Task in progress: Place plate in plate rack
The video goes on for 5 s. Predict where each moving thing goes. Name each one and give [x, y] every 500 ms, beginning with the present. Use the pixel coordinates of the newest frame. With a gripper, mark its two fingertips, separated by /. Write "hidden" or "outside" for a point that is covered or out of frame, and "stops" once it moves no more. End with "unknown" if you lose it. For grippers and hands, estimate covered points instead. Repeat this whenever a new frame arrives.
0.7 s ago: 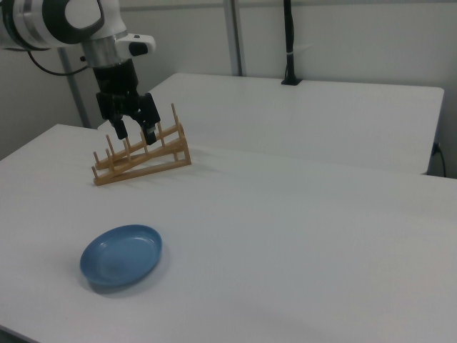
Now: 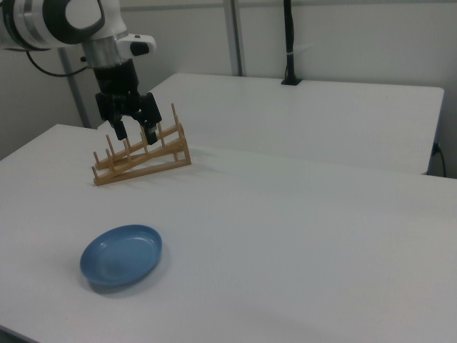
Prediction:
blue plate: [121, 256] [121, 256] [121, 256] [122, 256] [123, 257] [125, 254] [123, 205] [123, 166] [124, 133] [125, 99] [122, 87]
gripper: [153, 143]/[125, 139] [164, 155]/[127, 156] [169, 199]/[132, 201] [172, 246]/[145, 247] [168, 261]/[158, 261] [166, 252]/[164, 252] [167, 206]/[166, 207] [148, 149]/[147, 149] [131, 99]/[130, 99] [135, 99]/[134, 98] [128, 90]/[127, 89]

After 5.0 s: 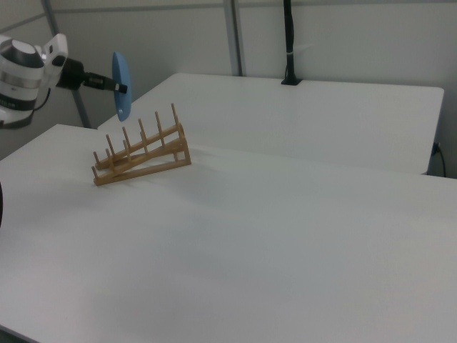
blue plate: [122, 86] [126, 101] [128, 112] [131, 121] [133, 125] stops
gripper: [127, 90]/[126, 90] [130, 104]/[129, 104] [132, 113]/[131, 113] [133, 123]/[132, 123] [128, 128]/[127, 128] [130, 126]/[123, 126] [122, 117]/[114, 112] [116, 113]/[109, 101] [121, 124]/[110, 115] [127, 128]/[101, 126] [151, 131]/[120, 128]

